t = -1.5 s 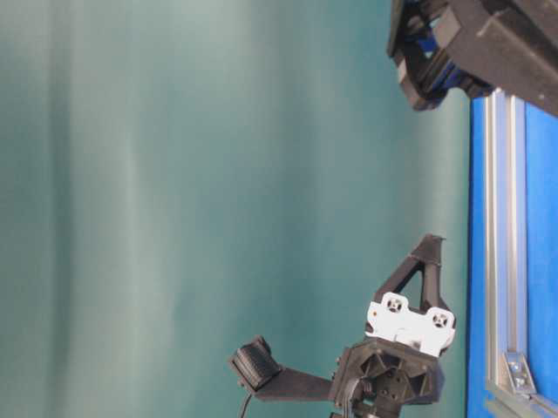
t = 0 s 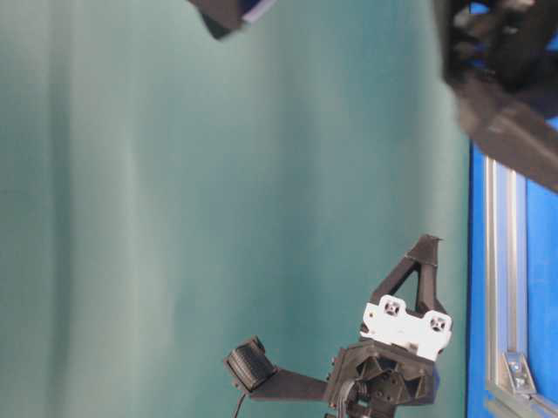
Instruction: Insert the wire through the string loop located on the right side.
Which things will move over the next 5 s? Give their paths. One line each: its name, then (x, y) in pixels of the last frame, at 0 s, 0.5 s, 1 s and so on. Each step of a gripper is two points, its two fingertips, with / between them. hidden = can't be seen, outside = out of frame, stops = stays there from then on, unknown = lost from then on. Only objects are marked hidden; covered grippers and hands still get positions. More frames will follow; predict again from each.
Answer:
left gripper: (432, 236)/(434, 238) (434, 238)/(436, 240) (436, 240)/(439, 242) (438, 242)/(441, 244) stops

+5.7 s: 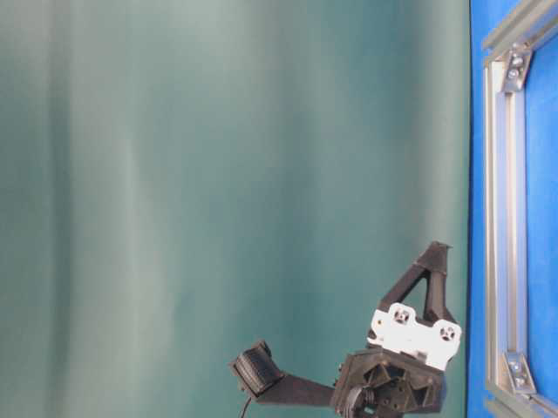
left gripper: (442, 244)/(445, 246) (442, 244)/(445, 246) (442, 244)/(445, 246) (442, 244)/(445, 246) (442, 244)/(445, 246) (442, 244)/(445, 246) (442, 244)/(445, 246) (442, 244)/(445, 246) (443, 242)/(445, 244) (478, 232)/(482, 233) outside

